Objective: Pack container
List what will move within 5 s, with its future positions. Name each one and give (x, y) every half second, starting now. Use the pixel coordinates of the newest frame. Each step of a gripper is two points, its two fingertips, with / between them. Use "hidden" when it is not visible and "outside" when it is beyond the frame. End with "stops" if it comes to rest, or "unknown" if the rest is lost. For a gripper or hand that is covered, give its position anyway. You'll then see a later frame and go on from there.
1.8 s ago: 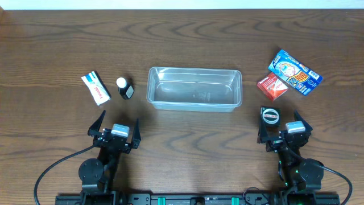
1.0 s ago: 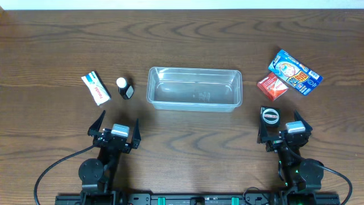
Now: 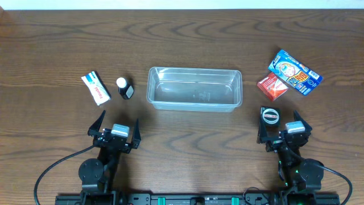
blue medicine box: (295, 72) (295, 72) (295, 72) (295, 72) (295, 72) (294, 73) (293, 74) (295, 70) (246, 65) (213, 65) (209, 76)
right gripper: (260, 117)/(295, 110) (265, 99)/(298, 97) (269, 84)/(302, 85) (274, 77)/(308, 75) (279, 69)/(313, 66) (287, 72)/(306, 69) (294, 74)/(301, 71) (295, 71)/(301, 69) (255, 71)/(258, 65) (224, 73)/(225, 65) (213, 81)/(215, 73)

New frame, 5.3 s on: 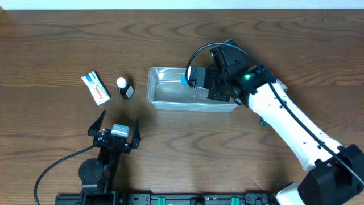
blue medicine box: (207, 82) (204, 88) (206, 88) (207, 88) (207, 88) (208, 89) (208, 91) stops
right gripper: (209, 86)/(210, 79) (206, 92)/(207, 84) (208, 91)/(209, 84) (209, 92)/(210, 84) (209, 92)/(209, 84) (208, 94)/(209, 85) (207, 96)/(208, 81) (204, 96)/(210, 74) (208, 90)/(227, 72) (251, 67)/(281, 67) (261, 70)/(293, 68)

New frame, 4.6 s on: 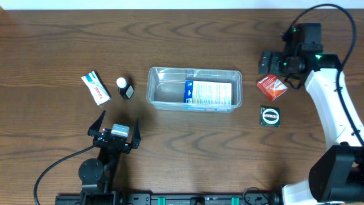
small red box: (272, 87) (272, 87) (272, 87) (272, 87) (271, 88) (271, 71) (222, 48) (169, 71) hidden hidden hidden
right gripper: (261, 63)/(294, 68) (261, 72)/(292, 68) (261, 82)/(290, 69) (256, 90)/(285, 76) (261, 90)/(280, 81) (261, 69)/(282, 67) (216, 46)/(236, 48) (161, 74)/(181, 71) (157, 85)/(176, 84) (156, 89)/(176, 88) (155, 91)/(175, 91)

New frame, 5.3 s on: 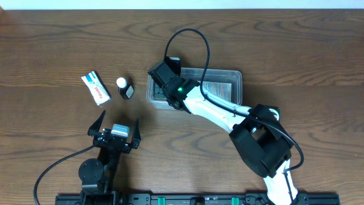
right gripper: (155, 91)/(175, 91) (154, 91)/(177, 91) (151, 90)/(179, 91) (149, 89)/(180, 89) (153, 86)/(186, 84) (225, 75)/(259, 79) (257, 91)/(290, 96) (255, 110)/(287, 113) (253, 116)/(284, 116) stops

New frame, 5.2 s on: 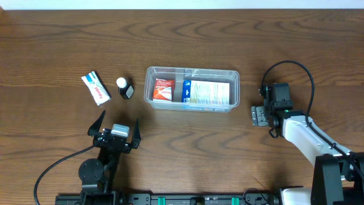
dark green box with white circle: hidden hidden hidden (255, 72) (196, 62) (166, 83) (165, 81) (156, 82) (161, 86) stops
right gripper: (253, 116)/(283, 115) (259, 116)/(280, 115) (262, 102)/(282, 104) (251, 76)/(258, 62) (195, 68)/(198, 53) (165, 91)/(163, 74) (163, 89)/(162, 72) (151, 92)/(151, 74) (156, 95)/(156, 77) stops

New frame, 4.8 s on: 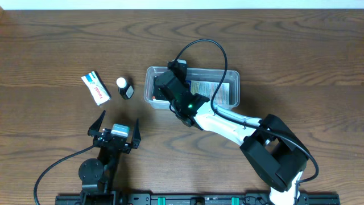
left gripper: (105, 110)/(138, 118) (105, 110)/(138, 118) (105, 110)/(138, 118) (105, 110)/(138, 118) (105, 110)/(138, 118) (106, 110)/(139, 118) (102, 104)/(136, 114) (91, 81)/(130, 82) (81, 67)/(116, 64) (71, 89)/(101, 64) (76, 99)/(107, 76)
right gripper: (156, 96)/(156, 78) (153, 96)/(154, 76) (175, 87)/(179, 66) (233, 64)/(247, 44) (268, 68)/(286, 73) (297, 79)/(318, 115) (294, 80)/(316, 116) stops

